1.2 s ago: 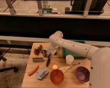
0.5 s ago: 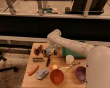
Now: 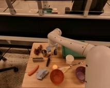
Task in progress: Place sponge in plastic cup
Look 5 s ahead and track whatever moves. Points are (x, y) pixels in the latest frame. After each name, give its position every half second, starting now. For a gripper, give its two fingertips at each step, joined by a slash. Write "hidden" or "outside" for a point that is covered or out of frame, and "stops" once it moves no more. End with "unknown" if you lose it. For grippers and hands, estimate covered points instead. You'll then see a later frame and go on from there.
light blue sponge: (49, 49) (49, 48) (49, 47) (50, 46) (50, 46) (51, 45) (52, 45) (52, 44) stops
robot's right gripper: (50, 48)/(50, 47) (51, 48)/(50, 46) (50, 47)/(50, 45) (51, 46)/(50, 45) (52, 45)/(51, 44) (53, 44)/(52, 43) (53, 44)/(53, 43) (53, 44)/(53, 43) (54, 44)/(53, 42) (55, 46)/(53, 40) (55, 47)/(52, 39)

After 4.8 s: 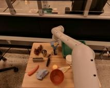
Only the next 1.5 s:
robot's right gripper: (55, 47)/(53, 39) (56, 47)/(53, 39) (56, 47)/(53, 39) (58, 49)/(55, 40)

